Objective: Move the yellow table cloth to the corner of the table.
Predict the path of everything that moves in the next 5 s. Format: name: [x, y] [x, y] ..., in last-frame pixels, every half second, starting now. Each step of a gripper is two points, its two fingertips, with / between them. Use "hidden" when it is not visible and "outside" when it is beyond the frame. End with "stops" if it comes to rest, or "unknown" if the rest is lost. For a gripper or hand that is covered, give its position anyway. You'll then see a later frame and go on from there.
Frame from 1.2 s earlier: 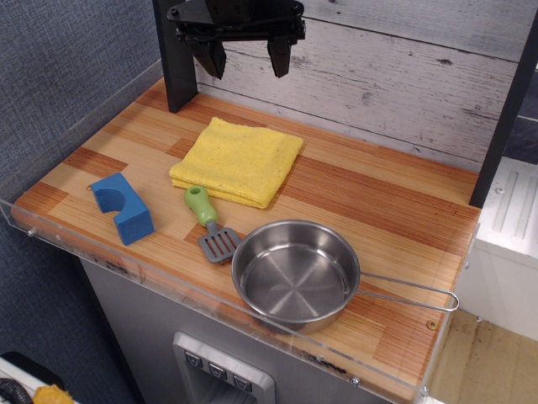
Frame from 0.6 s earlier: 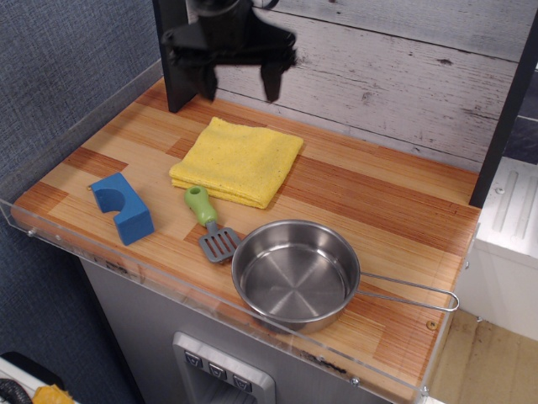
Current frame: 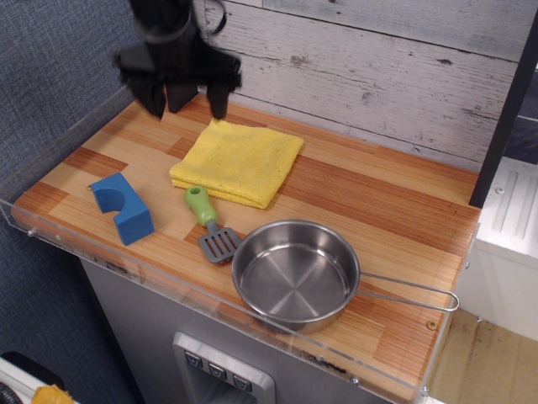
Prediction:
yellow folded cloth: [238, 162] [238, 162] [238, 162] [239, 162] [262, 167] [314, 191] [353, 216] [376, 228] [379, 234] [384, 231] [385, 231]
black robot gripper: [158, 117]/[219, 118] [165, 146]/[222, 144] [178, 162]/[232, 162] [191, 171]/[244, 174] [212, 175]/[266, 180] [260, 192]/[316, 202] [294, 212]/[352, 226] [312, 225]/[372, 242] [308, 225]/[372, 239] [299, 181]/[368, 189] [296, 158]/[368, 164]

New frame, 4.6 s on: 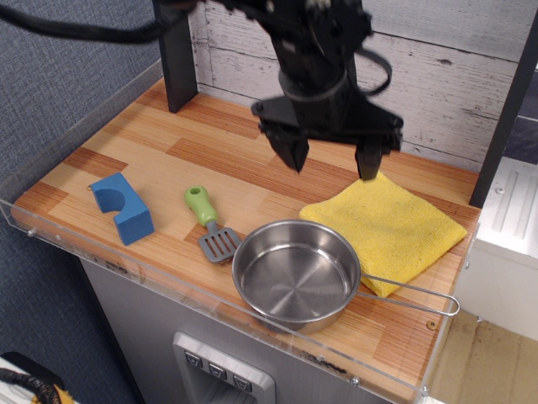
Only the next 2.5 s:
black robot gripper: [298, 172]/[367, 179] [296, 154]/[369, 160] [294, 136]/[370, 140] [293, 122]/[371, 125] stops

